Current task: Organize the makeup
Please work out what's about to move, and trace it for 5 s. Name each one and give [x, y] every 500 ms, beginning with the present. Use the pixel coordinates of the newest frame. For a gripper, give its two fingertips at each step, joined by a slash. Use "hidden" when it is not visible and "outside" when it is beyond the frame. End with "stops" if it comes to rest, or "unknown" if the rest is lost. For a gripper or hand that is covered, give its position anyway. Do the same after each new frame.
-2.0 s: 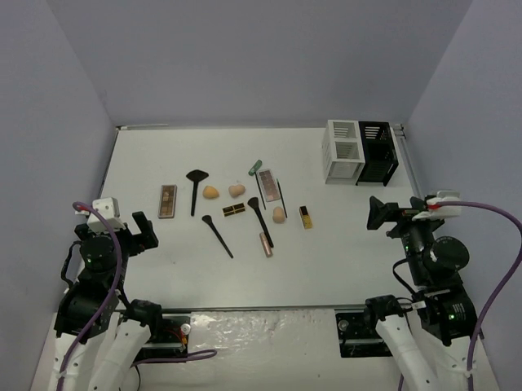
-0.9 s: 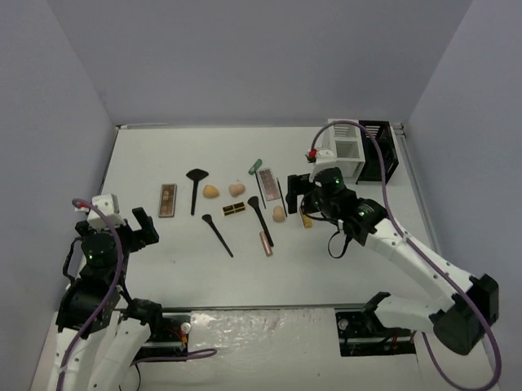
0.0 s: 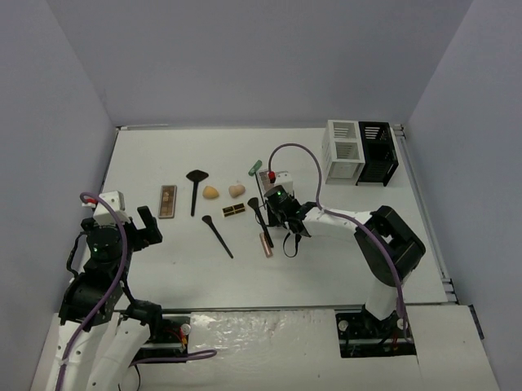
robot's right gripper: [273, 216]/[284, 214] [278, 211]/[280, 210] [353, 133]/[356, 134] [383, 127]/[385, 128] [376, 126]/[379, 127] [369, 127]/[383, 132] [341, 121]/[359, 123] [239, 178]/[254, 168] [227, 199]/[239, 190] [230, 193]/[239, 186] [233, 188]/[235, 187]

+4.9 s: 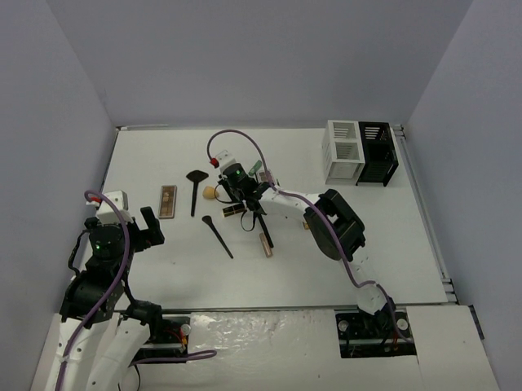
beige gourd-shaped makeup sponge: hidden hidden [371, 108] [379, 125] [370, 134] hidden hidden hidden hidden hidden hidden
robot's right gripper: [232, 189]/[234, 188] [254, 159]/[256, 158] [373, 107]/[375, 108] [379, 126]/[380, 127] [371, 124]/[382, 128] [310, 120]/[333, 119] [215, 195]/[236, 180] [202, 202]/[217, 185] [206, 201]/[214, 191] [214, 189]/[216, 187] [338, 102]/[342, 101]

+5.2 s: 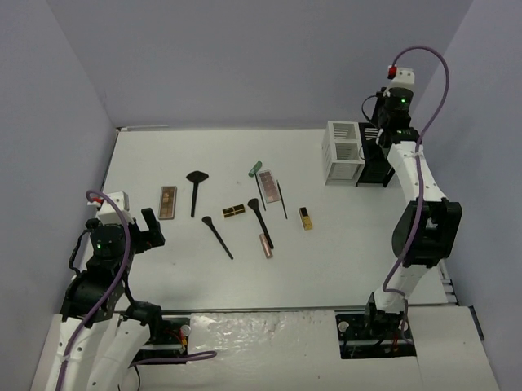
robot's right gripper: [380, 108]/[383, 108] [381, 123]/[384, 124] [372, 132]/[377, 133] [370, 127]/[384, 131] [366, 125]/[385, 129] [306, 170]/[332, 170] [296, 212]/[316, 210] [303, 216]/[309, 215] [344, 160]/[351, 161] [385, 131]/[392, 133] [384, 135]/[390, 137]

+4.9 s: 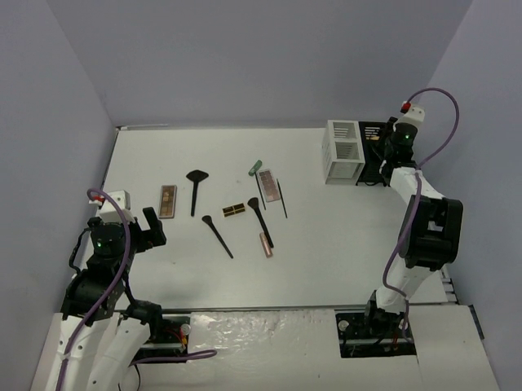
robot's right gripper: [385, 133]/[391, 135] [375, 139]/[387, 143] [367, 133]/[383, 137] [273, 180]/[289, 170] [249, 227]/[262, 218] [258, 242]/[269, 237] [257, 246]/[263, 244] [262, 225]/[268, 222] [376, 142]/[383, 144] [388, 131]/[394, 133] [379, 137]/[385, 139]

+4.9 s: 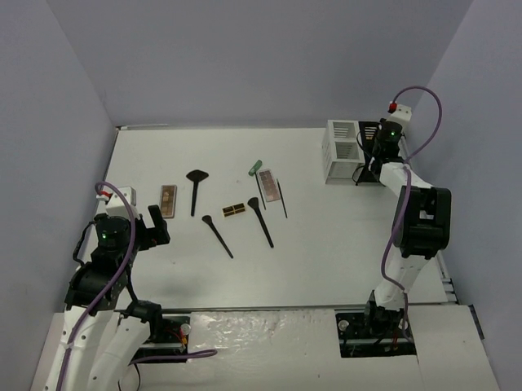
black and gold lipstick: [234, 210] [234, 210] [234, 210] [234, 210] hidden [234, 210] hidden hidden hidden hidden [376, 159]
robot's left gripper: [130, 228]/[164, 223] [130, 228]/[164, 223] [129, 228]/[164, 223] [129, 228]/[164, 223] [130, 228]/[164, 223] [130, 228]/[164, 223] [130, 228]/[164, 223] [130, 228]/[164, 223] [130, 228]/[164, 223] [130, 228]/[164, 223] [146, 221]/[179, 218]
robot's right gripper: [381, 137]/[386, 138] [373, 141]/[386, 145] [326, 135]/[345, 132] [241, 195]/[251, 178] [229, 219]/[235, 202] [233, 216]/[234, 211] [256, 184]/[259, 179] [365, 132]/[372, 131] [381, 142]/[388, 143] [373, 145]/[387, 147] [378, 127]/[404, 134]

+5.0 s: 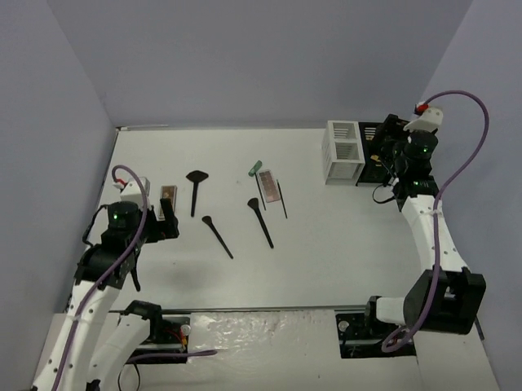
green cosmetic tube: [255, 168] [255, 168] [255, 168] hidden hidden hidden [263, 158] [282, 168] [291, 171] [311, 166] [345, 158]
robot's left gripper: [144, 223]/[176, 220] [196, 173]/[224, 173] [239, 171]/[254, 174] [246, 170]/[257, 172] [250, 170]/[255, 171] [245, 177]/[248, 178] [281, 167]/[284, 170] [291, 176]/[294, 179] [290, 174]/[293, 178] [291, 175]/[294, 179] [249, 169]/[277, 182]
robot's right gripper: [379, 127]/[403, 134] [364, 159]/[393, 166] [350, 173]/[378, 179] [348, 176]/[375, 181] [347, 179]/[374, 183] [333, 180]/[358, 182] [293, 164]/[312, 165] [285, 161]/[298, 161] [293, 162]/[299, 162] [293, 164]/[297, 164] [331, 154]/[337, 154]

